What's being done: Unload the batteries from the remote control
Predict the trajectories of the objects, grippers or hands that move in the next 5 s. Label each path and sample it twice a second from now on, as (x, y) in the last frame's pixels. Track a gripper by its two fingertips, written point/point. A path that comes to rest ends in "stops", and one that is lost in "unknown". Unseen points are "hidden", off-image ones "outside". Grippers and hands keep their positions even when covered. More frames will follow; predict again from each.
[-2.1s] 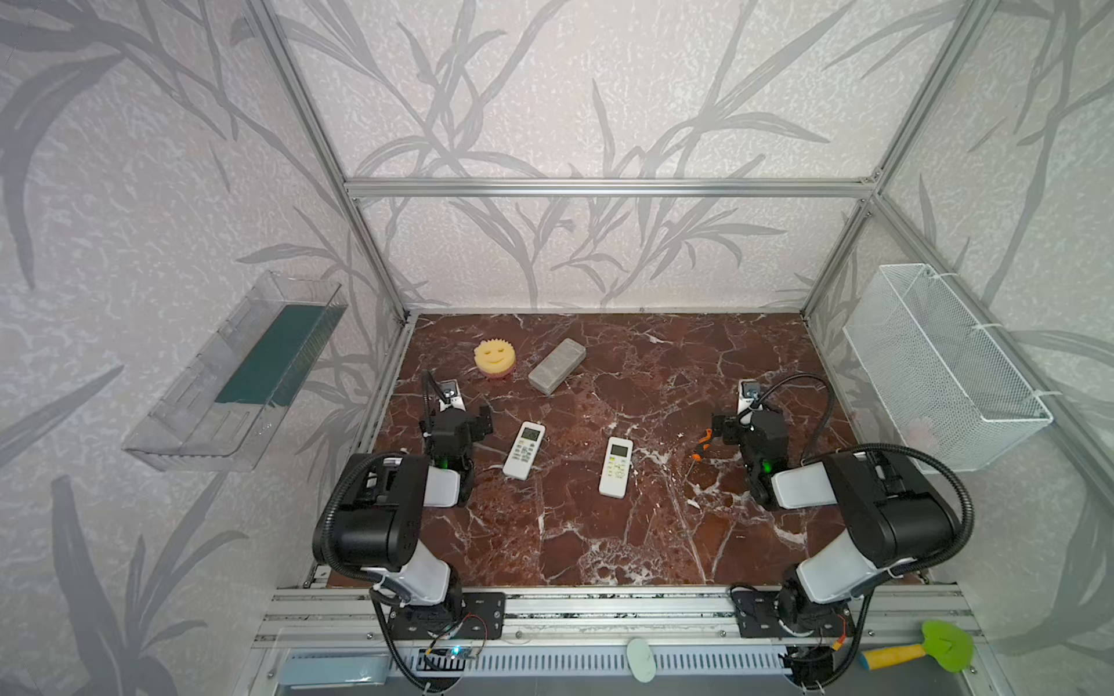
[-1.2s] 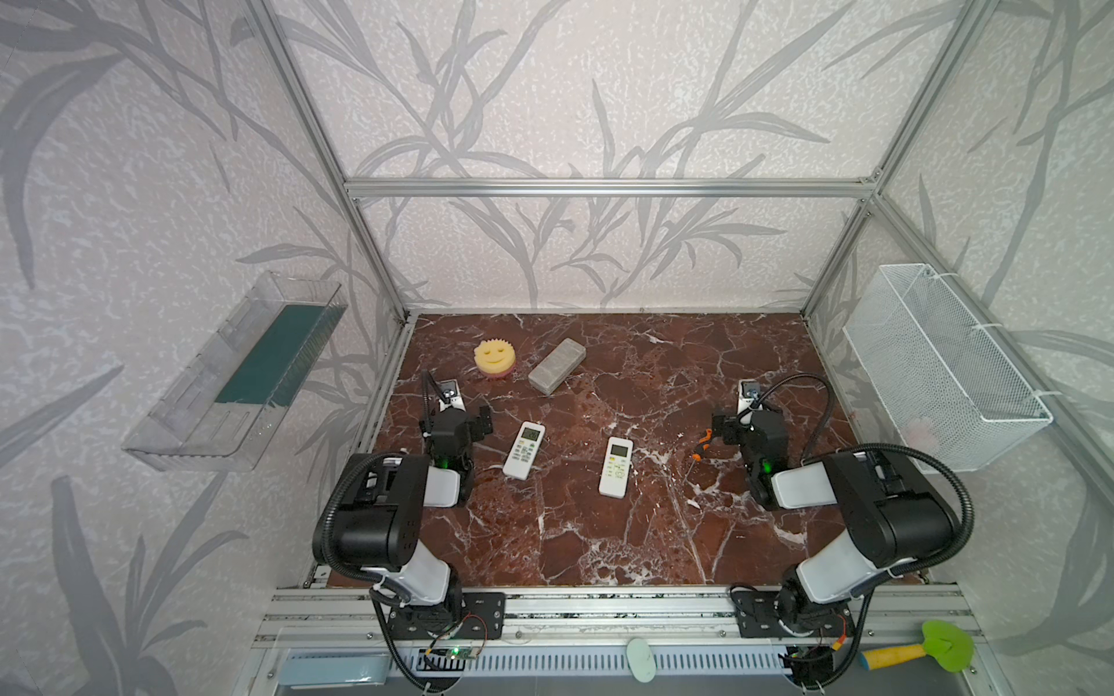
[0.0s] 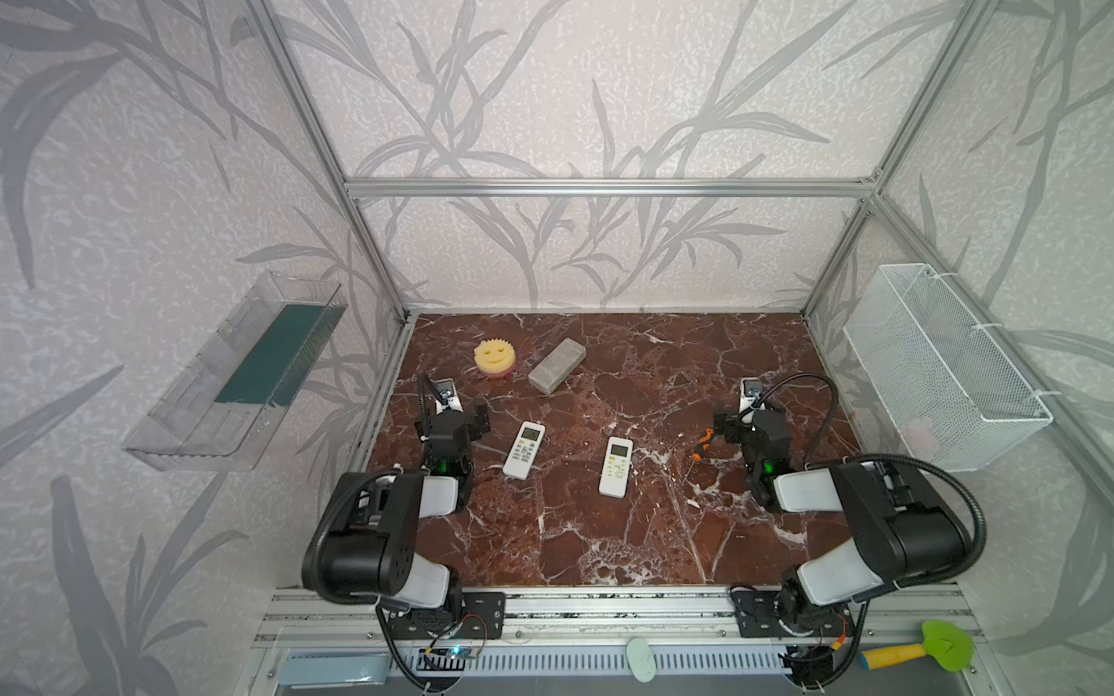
white remote control with green batteries: (616, 466) (616, 466) (616, 466) (616, 466) (616, 466) (620, 451) (621, 442) (618, 444) (616, 443) (616, 442) (605, 438)
robot's left gripper: (433, 408)/(475, 400) (458, 355)/(504, 348) (593, 422)/(635, 434) (609, 451)/(643, 460) (612, 454)/(632, 458) (612, 433)/(634, 435) (615, 429)/(636, 426) (612, 431)/(632, 427) (608, 429)/(628, 425) (588, 421)/(629, 412) (558, 413)/(586, 395)
robot's right gripper: (720, 402)/(762, 400) (691, 373)/(735, 367) (655, 446)/(693, 441) (675, 459)/(710, 458) (669, 464)/(697, 462) (647, 470)/(671, 472) (626, 468)/(643, 467) (617, 458)/(629, 458) (614, 459)/(620, 459) stops

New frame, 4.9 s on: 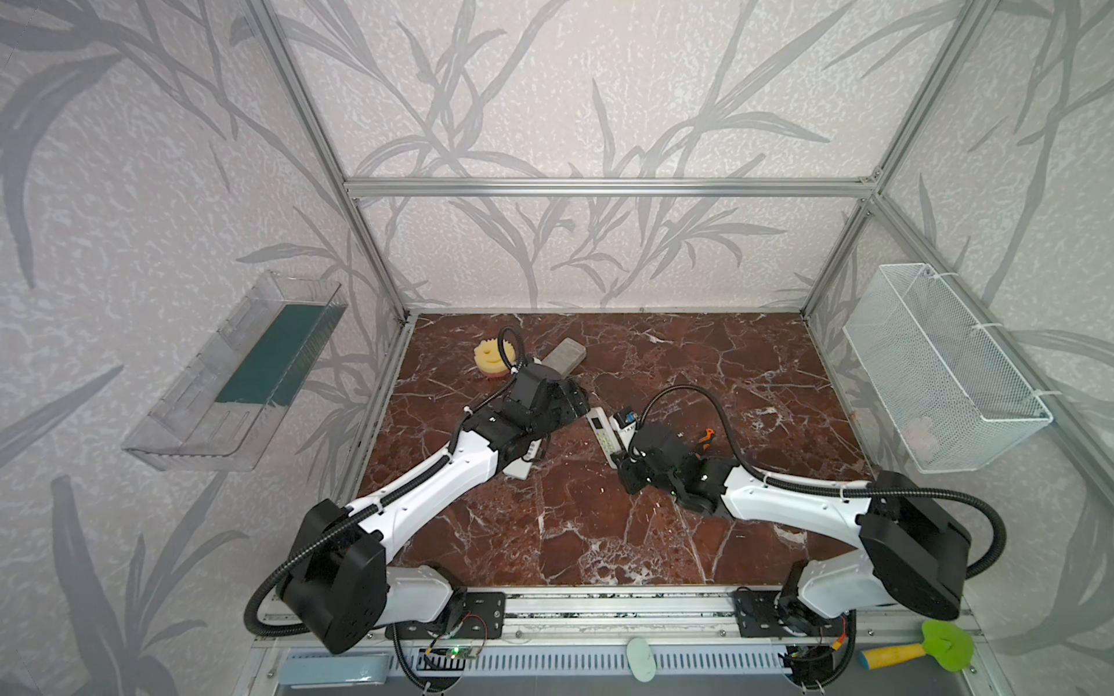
white remote control with green batteries: (606, 437) (597, 443) (594, 440) (586, 421) (588, 390) (599, 372) (604, 367) (604, 379) (602, 381) (594, 393) (593, 403)
small white battery cover: hidden hidden hidden (602, 430) (609, 398) (623, 381) (628, 376) (628, 381) (627, 388) (616, 398) (615, 408)
robot's left gripper: (557, 412)/(588, 395) (572, 431)/(587, 413) (585, 428)/(588, 423) (575, 409)/(578, 405) (575, 375)/(578, 373) (583, 359)/(585, 358) (591, 355)/(591, 354) (596, 373)/(598, 367) (596, 373)/(597, 370) (585, 385)/(586, 382) (584, 399)/(586, 396)
robot's right gripper: (612, 457)/(618, 453) (611, 457)/(615, 451) (605, 460)/(615, 446) (610, 433)/(639, 409) (627, 400)/(649, 398) (620, 384)/(633, 390) (614, 377)/(619, 381) (614, 378)/(616, 380) (612, 380)/(616, 387) (613, 394)/(617, 402) (606, 407)/(612, 415)

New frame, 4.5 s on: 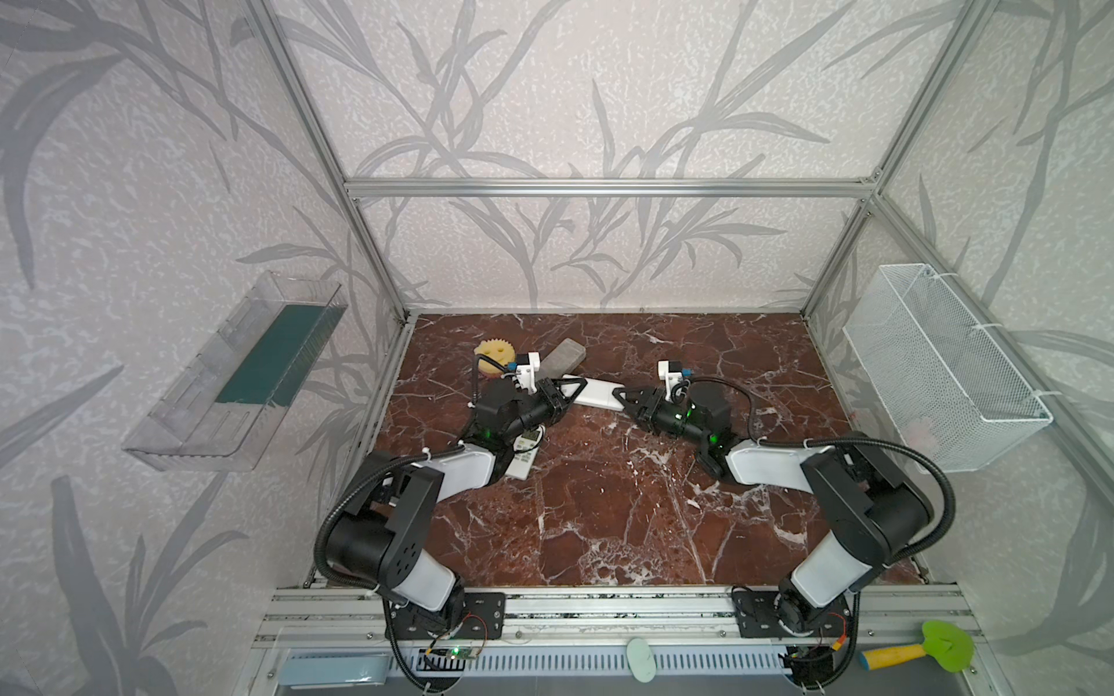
white remote control with green batteries: (594, 393) (593, 403) (592, 412) (587, 414) (585, 419) (585, 422) (586, 419) (588, 419) stops
small white battery cover: (616, 398) (615, 408) (613, 417) (607, 418) (606, 423) (604, 429) (604, 427) (605, 430) (604, 439) stops
robot's left gripper: (585, 385)/(586, 382) (584, 399)/(586, 396) (583, 406)/(584, 403) (578, 407)/(579, 404) (577, 413)/(579, 409) (577, 414)/(579, 410) (578, 411)/(580, 408) (585, 409)/(588, 406) stops
robot's right gripper: (613, 394)/(617, 402) (606, 407)/(612, 415) (607, 414)/(614, 421) (614, 422)/(620, 426) (604, 419)/(618, 422) (599, 426)/(615, 426) (619, 428)/(636, 424) (605, 440)/(620, 423) (594, 446)/(606, 425) (602, 452)/(611, 436) (606, 451)/(616, 435)

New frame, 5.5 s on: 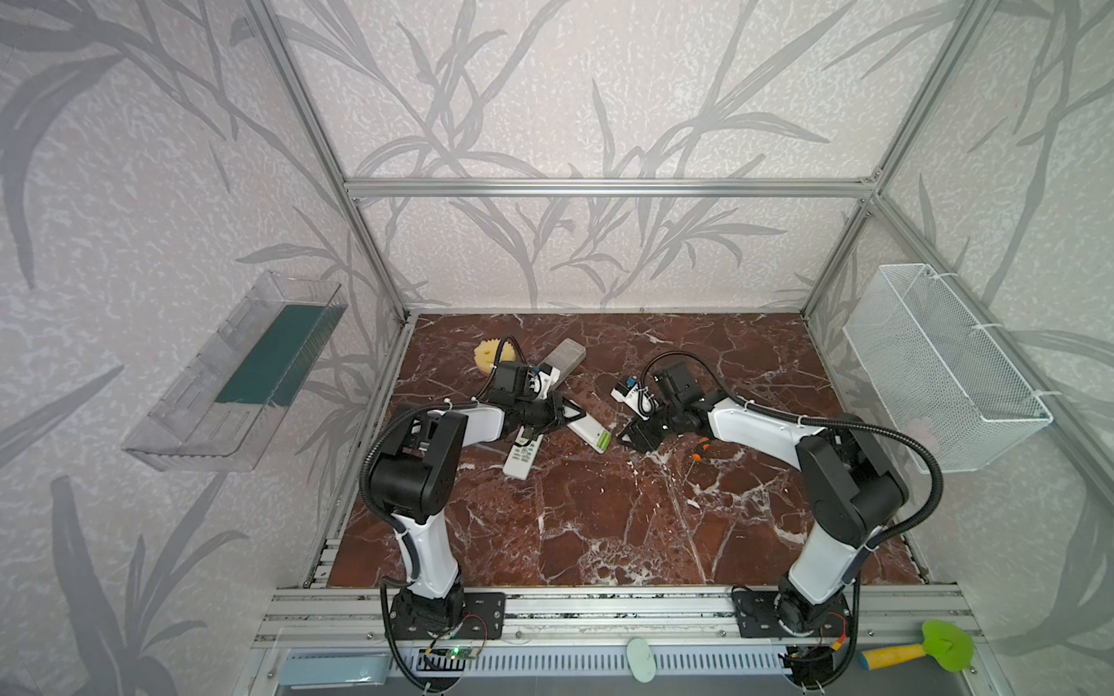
white remote control with green batteries: (587, 428) (607, 442) (604, 445) (602, 447) (601, 446) (602, 445) (604, 445) hidden hidden hidden hidden
orange and black screwdriver: (700, 449) (700, 449) (700, 449) (700, 449) (700, 449) (699, 447) (698, 444) (682, 418) (682, 411) (674, 420) (668, 425)
robot's left gripper: (583, 415)/(586, 413) (602, 426)/(605, 424) (597, 430)/(605, 426) (581, 439)/(595, 434) (568, 420)/(582, 418) (578, 434)/(592, 435) (605, 441)/(619, 446) (662, 441)/(675, 453) (677, 443)/(678, 443) (659, 448)/(659, 449) (657, 453)/(657, 454)
robot's right gripper: (617, 440)/(629, 426) (632, 417)/(653, 409) (646, 421)/(669, 414) (681, 426)/(705, 425) (693, 436)/(716, 443) (690, 433)/(702, 438) (694, 430)/(703, 434) (676, 394)/(686, 395) (679, 391)/(689, 391) (677, 392)/(701, 385) (662, 412)/(680, 410)

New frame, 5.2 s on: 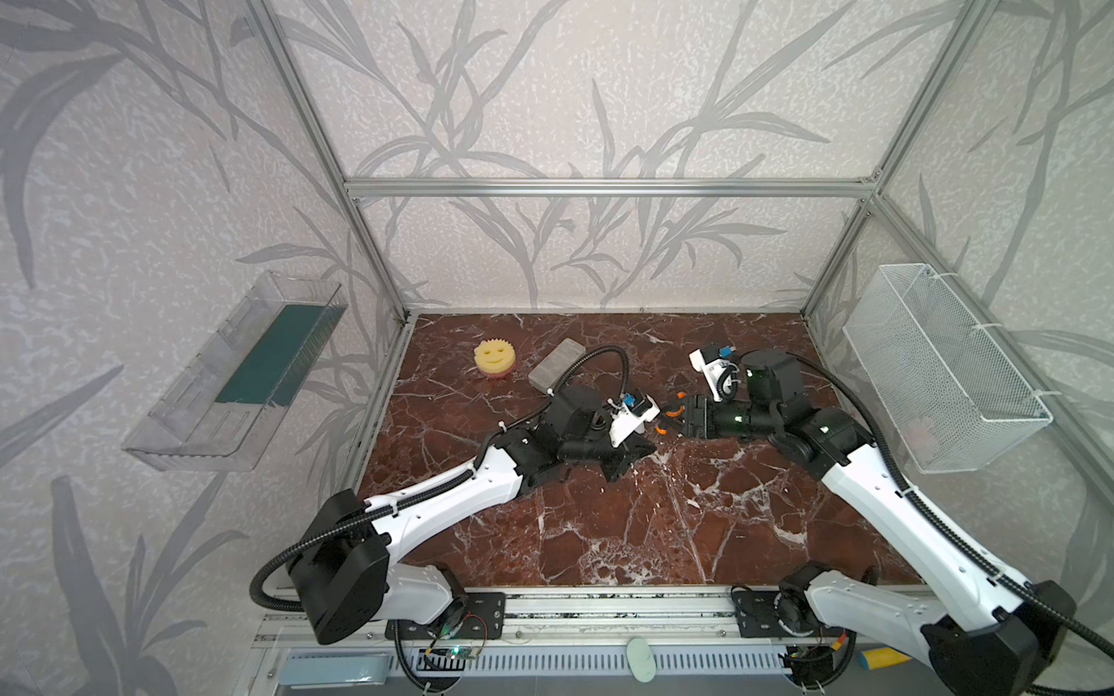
white remote control with green batteries: hidden hidden hidden (604, 445) (604, 444) (604, 444) (605, 444) (607, 444) (609, 443) (616, 444) (627, 450)
small white battery cover: hidden hidden hidden (632, 425) (632, 425) (632, 425) (632, 425) (632, 425) (632, 425) (638, 423) (654, 420)
orange and black screwdriver: (667, 425) (663, 423) (660, 422) (654, 422) (642, 427) (634, 432) (635, 434) (636, 436) (643, 435) (657, 433) (661, 436)
robot's left gripper: (655, 449)/(655, 449) (647, 441)/(653, 452) (600, 442)/(616, 443) (593, 453)/(605, 449) (592, 447)/(604, 442) (595, 450)/(606, 445) (598, 456)/(609, 450) (601, 458)/(612, 453) (604, 461)/(613, 456) stops
robot's right gripper: (657, 414)/(671, 414) (654, 412)/(661, 412) (649, 418)/(658, 415) (640, 410)/(649, 407) (634, 417)/(642, 414) (625, 418)/(634, 416) (625, 426)/(635, 424) (627, 429)/(636, 427) (632, 425)/(641, 424) (644, 421)/(652, 423) (644, 430)/(651, 433)

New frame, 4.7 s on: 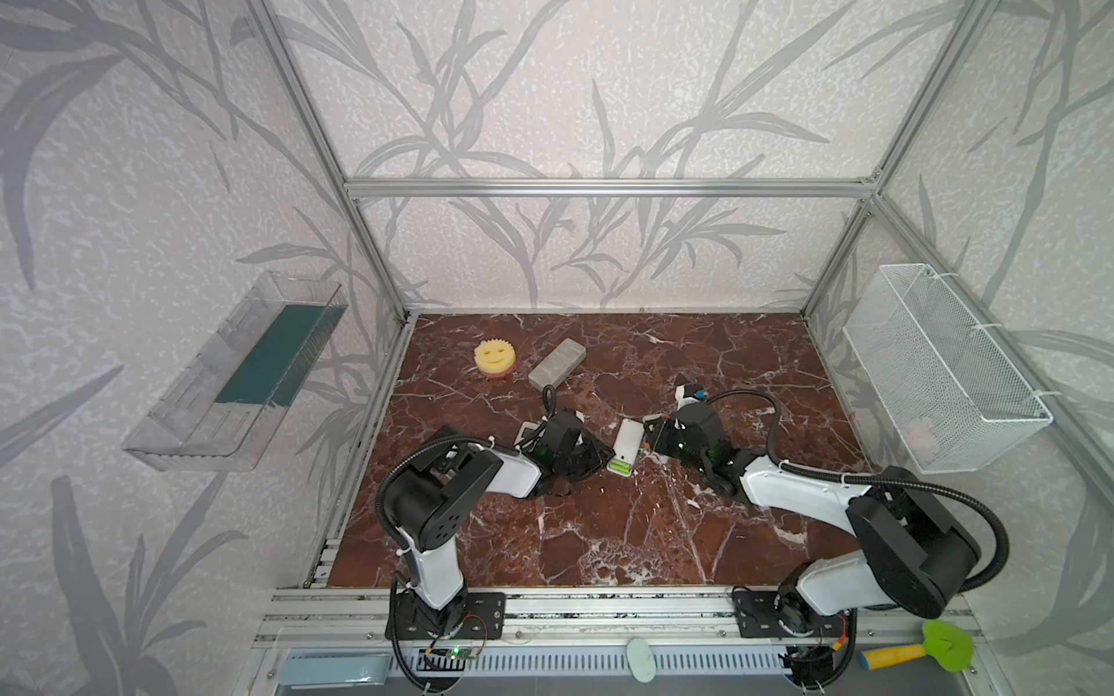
white remote control with green batteries: (625, 447) (628, 452) (627, 455) (632, 463) stops
orange and black screwdriver: (661, 435) (661, 436) (660, 438) (641, 442) (647, 451) (658, 452) (663, 445) (656, 437) (644, 426) (641, 425) (651, 416)
robot's left gripper: (610, 459)/(616, 454) (612, 461)/(617, 457) (613, 476)/(618, 473) (618, 484)/(624, 481) (618, 492)/(624, 488) (617, 497)/(622, 494) (623, 500)/(628, 497) (623, 496)/(628, 493) (607, 483)/(616, 479) (613, 445)/(625, 450) (640, 452)/(641, 452)
robot's right gripper: (644, 425)/(652, 428) (646, 429)/(653, 432) (648, 429)/(656, 432) (633, 436)/(642, 435) (633, 444)/(644, 442) (652, 440)/(661, 441) (659, 430)/(668, 432) (652, 422)/(661, 424) (633, 414)/(642, 413) (629, 413)/(637, 412) (636, 406)/(644, 406)

